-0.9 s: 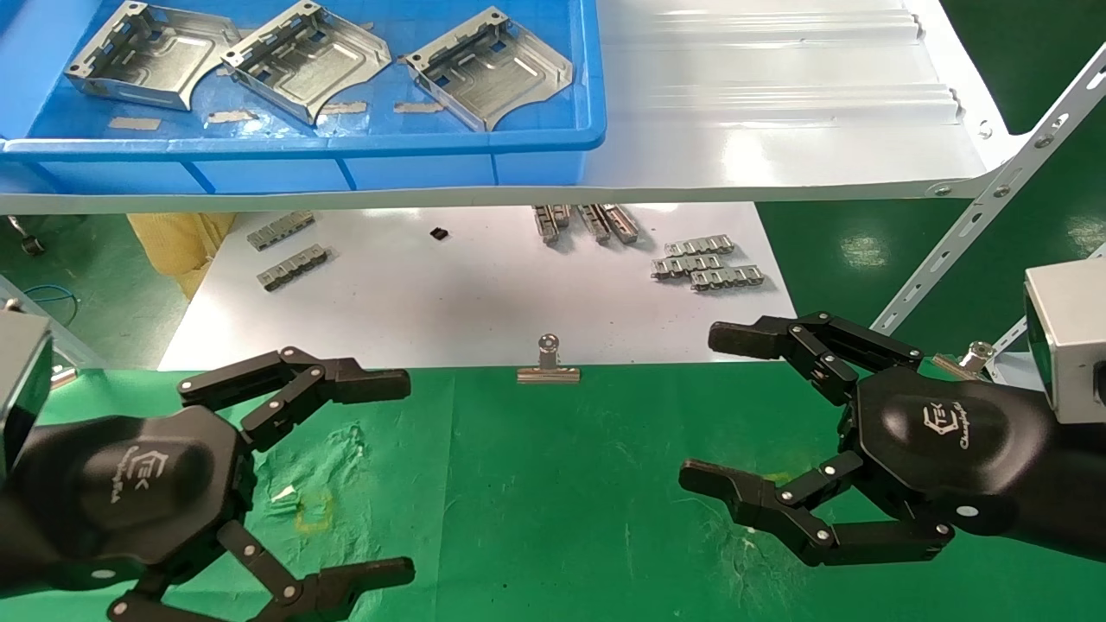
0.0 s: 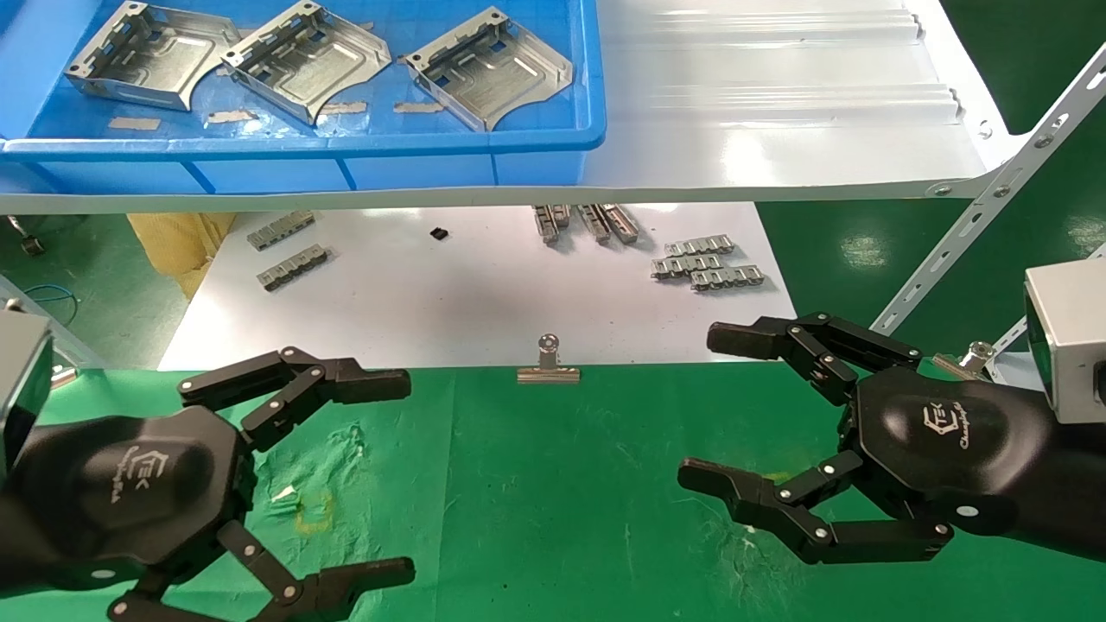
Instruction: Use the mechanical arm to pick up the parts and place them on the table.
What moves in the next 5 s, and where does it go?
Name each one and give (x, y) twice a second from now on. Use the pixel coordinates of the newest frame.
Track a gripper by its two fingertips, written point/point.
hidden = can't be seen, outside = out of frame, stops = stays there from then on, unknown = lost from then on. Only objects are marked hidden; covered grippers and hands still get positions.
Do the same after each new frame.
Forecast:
stamped metal bracket: (309, 62) (309, 62) (309, 62) (309, 62) (309, 62) (309, 62) (310, 62) (316, 83) (331, 202) (346, 321) (350, 433)
stamped metal bracket: (152, 55) (152, 55) (152, 55) (152, 55) (155, 57) (159, 61) (164, 73) stops
left gripper: (408, 384)/(411, 570) (370, 138)/(423, 230) (302, 2)/(372, 50) (311, 28)/(313, 36) (298, 23)/(312, 46) (289, 21)/(310, 51) (296, 29)/(302, 42) (301, 49)/(303, 59) (335, 146)/(340, 161) (369, 244)/(378, 264) (388, 342)/(398, 367)
right gripper: (709, 337)/(679, 472) (693, 346)/(669, 451) (676, 368)/(664, 415) (670, 384)/(667, 396) stops

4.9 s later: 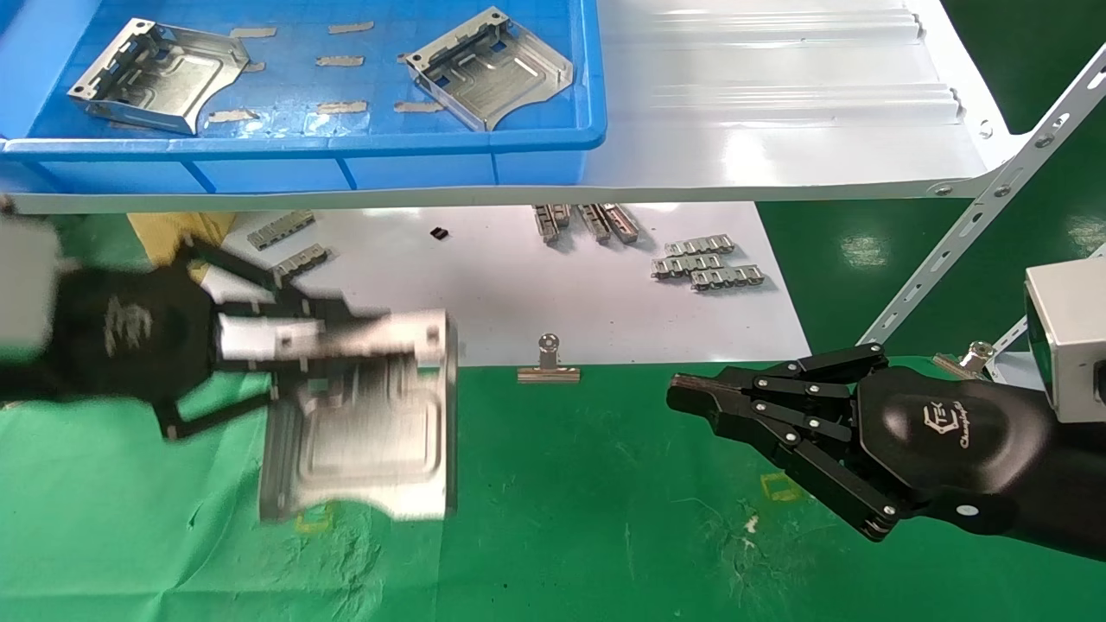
stamped metal bracket: (358, 416) (319, 502) (306, 530) stops
left gripper: (396, 321)/(408, 346) (355, 424)/(356, 450) (338, 463)/(335, 489) (336, 462)/(333, 487) (339, 440)/(337, 486) (354, 415)/(353, 498) (374, 397)/(373, 519) (392, 386)/(395, 536) (403, 384)/(407, 551) (408, 384)/(413, 566) (410, 385)/(413, 575)
right gripper: (670, 384)/(667, 396) (670, 384)/(667, 396) (670, 384)/(667, 396) (670, 384)/(667, 396) (670, 384)/(667, 396) (673, 377)/(666, 406) (678, 365)/(665, 422) (690, 350)/(667, 447) (704, 341)/(676, 465) (710, 337)/(681, 473) (710, 337)/(681, 473)

